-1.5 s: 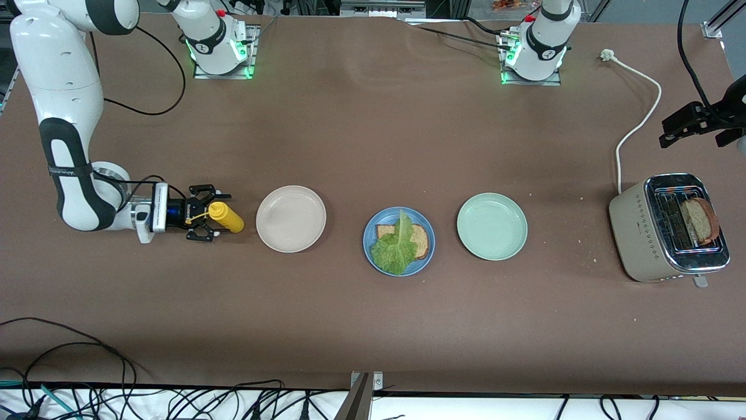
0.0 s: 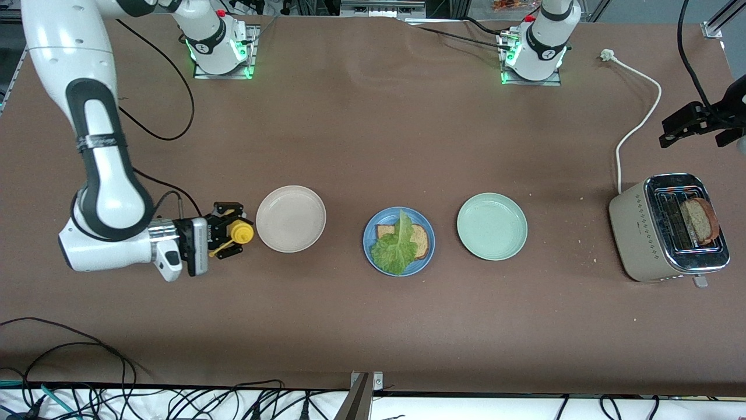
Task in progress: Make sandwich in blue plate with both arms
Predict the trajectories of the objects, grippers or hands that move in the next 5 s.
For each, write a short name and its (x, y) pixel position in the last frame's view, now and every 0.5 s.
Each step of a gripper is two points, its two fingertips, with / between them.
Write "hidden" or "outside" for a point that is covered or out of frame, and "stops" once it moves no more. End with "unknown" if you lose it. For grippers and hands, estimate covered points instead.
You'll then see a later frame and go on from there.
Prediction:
yellow mustard bottle: (238, 233) (278, 221) (318, 208) (337, 206) (332, 210) (322, 214) (335, 213) (319, 218) (261, 217) (231, 215) (224, 208)
robot's left gripper: (663, 142)/(715, 140) (663, 142)/(715, 140) (665, 142)/(717, 140) (665, 142)/(717, 140) (667, 142)/(719, 140) (667, 142)/(719, 140) (668, 142)/(719, 140) (678, 146)/(726, 142) (670, 154)/(717, 150) (685, 176)/(727, 169) (682, 189)/(722, 189)
robot's right gripper: (255, 229)/(255, 222) (293, 228)/(295, 223) (331, 216)/(333, 212) (337, 221)/(338, 217) (339, 222)/(339, 219) (323, 228)/(324, 224) (336, 219)/(338, 215) (327, 218)/(328, 213) (273, 216)/(272, 211) (249, 210)/(248, 206) (245, 200)/(242, 196)

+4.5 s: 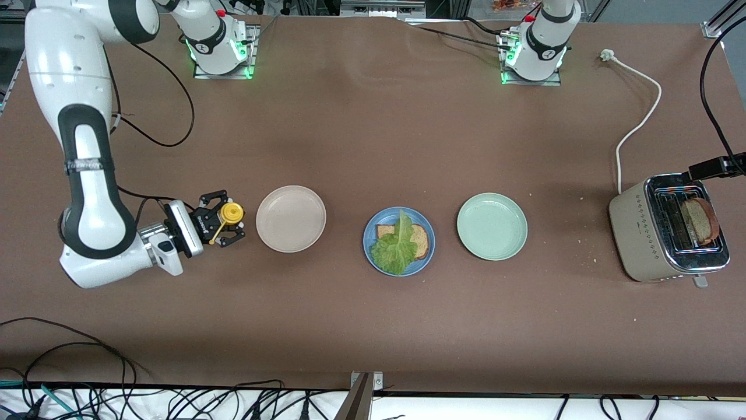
toasted bread slice: (698, 220) (698, 220) (698, 220) (698, 221) (700, 221) (702, 221) (707, 220) (718, 214) (723, 204) (710, 207) (647, 213)
robot's left gripper: (685, 176)/(727, 169) (682, 189)/(722, 189) (686, 198)/(724, 196) (685, 202)/(724, 199) (688, 204)/(714, 201) (701, 203)/(709, 202) (709, 204)/(713, 204) (733, 190)/(737, 190) outside (734, 179)/(739, 179) (677, 188)/(681, 189)
robot's right gripper: (249, 209)/(247, 205) (244, 200)/(242, 196) (241, 200)/(239, 196) (245, 199)/(243, 196) (248, 205)/(240, 192) (234, 218)/(220, 192) (209, 223)/(197, 194) (184, 228)/(175, 198) (175, 226)/(174, 201) (153, 219)/(171, 200) (126, 208)/(159, 192)

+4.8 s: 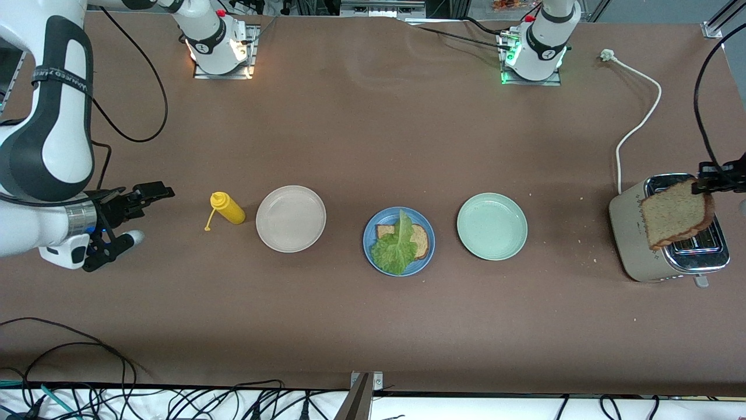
toasted bread slice: (677, 213) (602, 213) (513, 226) (446, 231) (395, 236) (380, 235) (388, 241) (393, 241) stops
robot's left gripper: (699, 186)/(703, 187) (620, 187)/(624, 188) (532, 203)/(535, 203) (459, 215)/(462, 215) (406, 221)/(408, 221) (387, 219)/(389, 219) (399, 227)/(401, 227) (402, 226)/(412, 227) (401, 224)/(427, 225) (416, 229)/(443, 229) (495, 245)/(526, 244)
robot's right gripper: (142, 211)/(170, 192) (115, 197)/(155, 188) (91, 156)/(132, 152) (56, 125)/(101, 124) (53, 125)/(98, 127) (38, 123)/(84, 126) stops

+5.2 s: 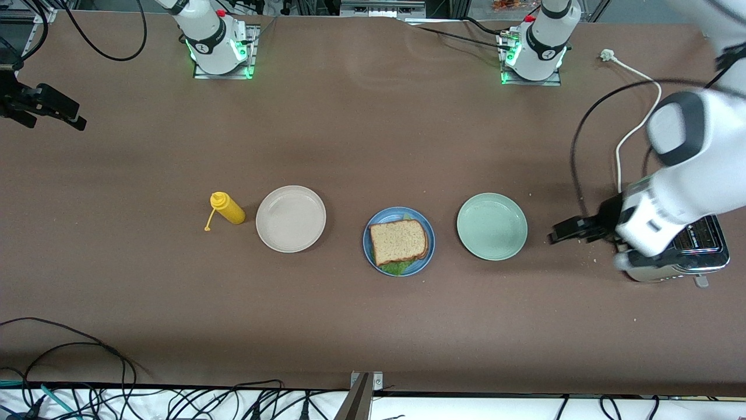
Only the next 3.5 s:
robot's left gripper: (545, 242)/(578, 240) (609, 187)/(651, 185) (640, 137)/(690, 130) stops

